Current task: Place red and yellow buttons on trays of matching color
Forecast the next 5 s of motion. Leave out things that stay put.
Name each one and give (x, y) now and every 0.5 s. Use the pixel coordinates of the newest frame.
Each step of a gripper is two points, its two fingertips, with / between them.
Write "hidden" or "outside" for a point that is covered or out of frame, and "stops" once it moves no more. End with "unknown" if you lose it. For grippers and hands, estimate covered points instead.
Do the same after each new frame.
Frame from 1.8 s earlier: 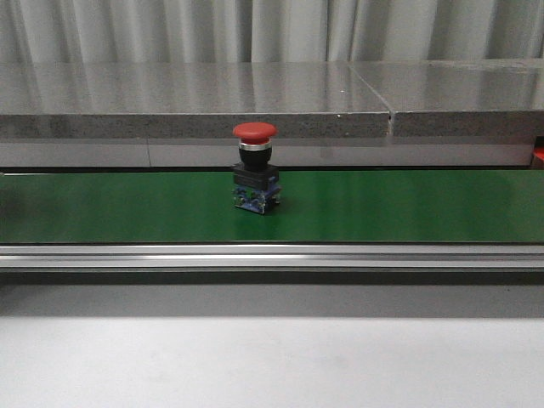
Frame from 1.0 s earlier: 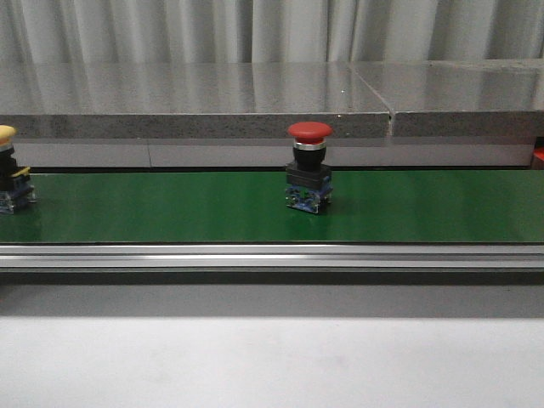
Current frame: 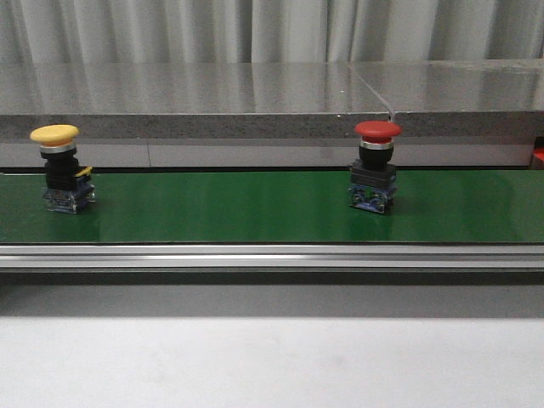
red mushroom push button: (374, 167) (406, 167) (438, 167) (472, 167) (505, 136) (532, 105) hidden hidden hidden hidden hidden
yellow mushroom push button: (65, 169) (94, 169) (125, 169) (156, 168) (187, 168) (218, 168) (248, 168) (278, 167) (310, 167) (342, 167) (373, 167)
right black gripper: outside outside (513, 134)/(542, 132) (476, 145)/(536, 138) (487, 125)/(539, 119) (511, 101)/(542, 99) outside outside outside outside outside

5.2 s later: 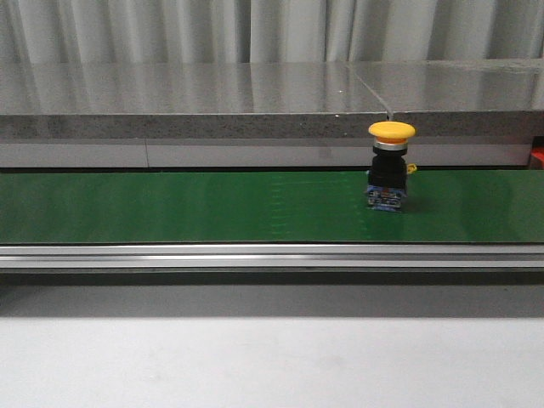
yellow mushroom push button: (389, 167) (418, 167) (451, 167) (488, 166) (513, 165) (533, 157) (541, 150) hidden hidden hidden hidden
right black gripper: outside outside outside (513, 139)/(542, 136) (502, 163)/(542, 160) (515, 157)/(542, 154) (534, 137)/(542, 134) outside outside outside outside

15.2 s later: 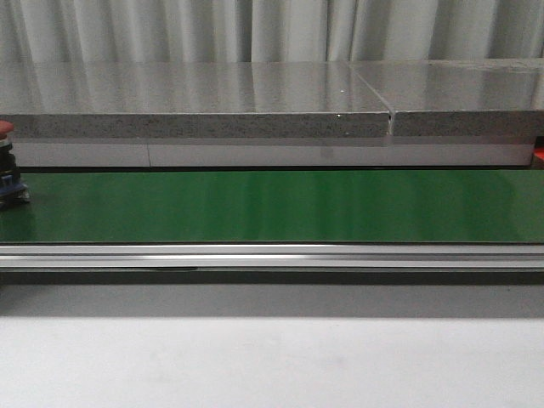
red mushroom push button: (6, 167) (27, 166) (57, 165) (87, 165) (119, 165) (149, 165) (179, 165) (209, 164) (239, 164) (267, 164) (294, 164)
yellow mushroom push button: hidden hidden hidden hidden hidden hidden hidden hidden hidden (2, 188) (10, 170)

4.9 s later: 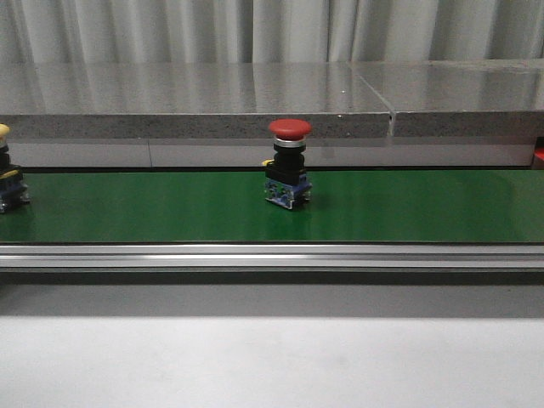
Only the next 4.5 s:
red mushroom push button: (288, 164) (317, 164) (344, 164) (374, 164) (406, 163) (437, 163) (468, 162) (512, 121) hidden hidden
yellow mushroom push button: (6, 171) (25, 168) (50, 168) (79, 168) (109, 168) (139, 167) (169, 167) (198, 167) (228, 167) (259, 167)
right black gripper: outside outside outside outside outside (490, 133)/(542, 127) (445, 152)/(512, 144) (490, 112)/(527, 110) outside outside

